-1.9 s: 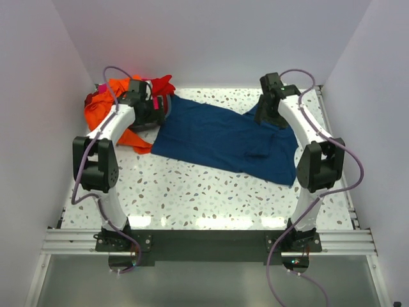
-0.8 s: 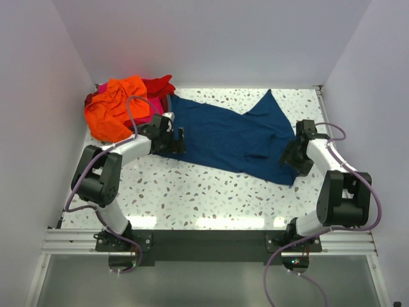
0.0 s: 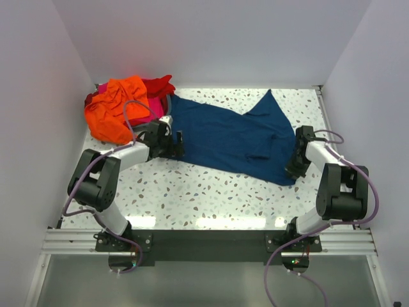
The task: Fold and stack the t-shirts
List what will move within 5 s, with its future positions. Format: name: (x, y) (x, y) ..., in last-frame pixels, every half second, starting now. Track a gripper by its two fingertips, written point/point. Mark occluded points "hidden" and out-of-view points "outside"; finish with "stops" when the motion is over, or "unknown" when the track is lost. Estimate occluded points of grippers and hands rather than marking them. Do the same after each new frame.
navy blue t-shirt: (229, 139) (231, 141) (232, 143) (232, 144) (236, 146) (238, 155) (237, 159) stops
robot's left gripper: (166, 154)/(184, 152) (164, 163)/(183, 162) (162, 154)/(182, 152) (169, 155)/(188, 153) (174, 159)/(193, 158) (177, 177)/(195, 176) (167, 181)/(187, 179) (164, 182)/(184, 180) stops
robot's right gripper: (290, 179)/(290, 179) (299, 176)/(299, 176) (295, 161)/(312, 169) (274, 165)/(289, 174) (283, 169)/(297, 182) (297, 176)/(310, 191) (281, 171)/(295, 181) (277, 172)/(286, 178) (278, 174)/(278, 174) (264, 162)/(264, 162) (258, 156)/(258, 156)

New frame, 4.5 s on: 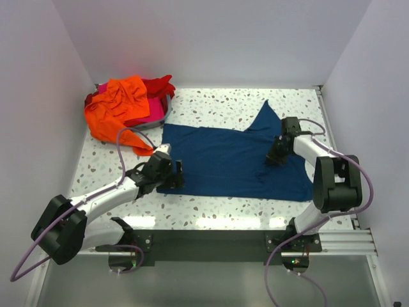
navy blue t-shirt: (237, 159) (237, 159) (237, 159) (237, 159) (237, 160) (238, 163) (237, 173) (235, 179) stops
robot's left gripper: (164, 183)/(184, 181) (163, 183)/(184, 182) (163, 184)/(184, 182) (171, 166)/(191, 165) (175, 168)/(195, 168) (176, 170)/(195, 169) (174, 182)/(192, 181) (166, 189)/(186, 187) (156, 148)/(177, 146) (157, 143)/(174, 142) (152, 144)/(169, 143)
robot's right gripper: (266, 164)/(266, 164) (259, 156)/(259, 156) (249, 153)/(256, 156) (249, 134)/(266, 142) (251, 160)/(269, 167) (254, 172)/(272, 180) (257, 183)/(274, 192) (259, 191)/(278, 201) (253, 144)/(271, 153) (261, 127)/(276, 134) (263, 127)/(274, 132)

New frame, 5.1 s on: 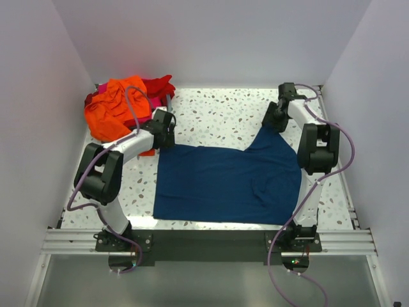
robot's left gripper: (152, 145)/(168, 144) (151, 145)/(167, 143) (151, 145)/(167, 143) (152, 145)/(168, 143) (152, 146)/(167, 144) (152, 146)/(167, 144) (154, 146)/(168, 145) (160, 144)/(167, 143) stops
robot's right gripper: (264, 128)/(273, 132) (266, 135)/(270, 137) (268, 136)/(269, 137) (268, 134)/(272, 136) (269, 136)/(273, 137) (269, 137)/(273, 138) (269, 137)/(270, 138) (268, 140)/(268, 140) (267, 141)/(267, 141) (269, 134)/(269, 134) (272, 145)/(272, 145)

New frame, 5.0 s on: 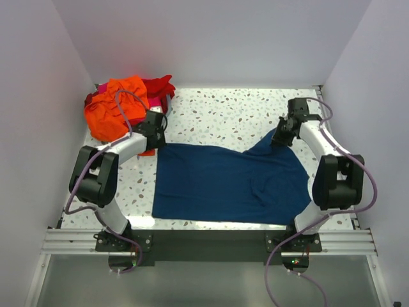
navy blue t-shirt: (235, 181) (235, 186) (235, 190) stops
robot's left gripper: (160, 144)/(161, 144) (158, 151)/(159, 151) (156, 159)/(157, 159) (159, 166)/(160, 166) (146, 172)/(165, 167) (149, 172)/(168, 168) (149, 163)/(166, 160) (150, 167)/(164, 164) (153, 169)/(162, 168) (159, 169)/(159, 169) (158, 168)/(158, 168)
robot's right gripper: (272, 145)/(272, 145) (278, 154)/(278, 154) (284, 173)/(284, 173) (288, 181)/(288, 181) (281, 182)/(296, 187) (274, 165)/(288, 171) (283, 157)/(295, 164) (282, 157)/(291, 164) (282, 158)/(290, 163) (286, 159)/(287, 160) (292, 160)/(292, 160)

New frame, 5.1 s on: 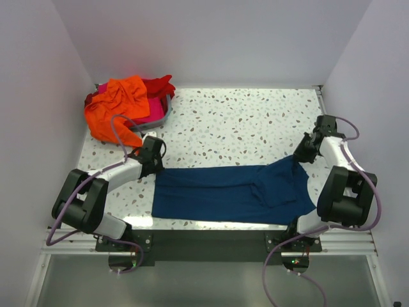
navy blue t-shirt: (235, 193) (234, 194) (234, 193) (234, 193) (234, 192) (233, 182) (234, 177) stops
robot's left gripper: (158, 168)/(158, 168) (157, 167)/(157, 167) (156, 165)/(160, 165) (156, 158)/(171, 156) (161, 174)/(176, 172) (167, 161)/(181, 158) (159, 160)/(174, 158) (155, 157)/(171, 155) (154, 163)/(170, 161) stops
robot's right gripper: (293, 160)/(293, 160) (297, 173)/(297, 173) (297, 169)/(305, 174) (285, 154)/(299, 162) (269, 171)/(281, 178) (267, 160)/(278, 167) (269, 151)/(281, 158) (271, 163)/(284, 170) (266, 180)/(276, 184) (266, 184)/(272, 187) (266, 184)/(273, 187)

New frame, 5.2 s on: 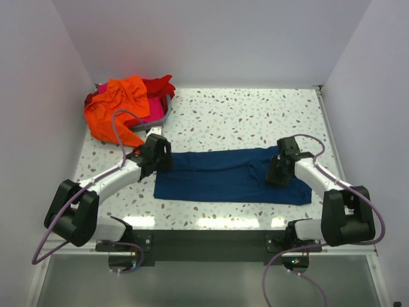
robot's left gripper: (154, 165)/(169, 162) (154, 165)/(169, 163) (154, 165)/(169, 163) (154, 165)/(169, 163) (154, 165)/(170, 164) (155, 161)/(170, 160) (156, 164)/(168, 164) (157, 161)/(166, 160) (162, 159)/(162, 159) (158, 164)/(158, 164) (153, 173)/(158, 172)

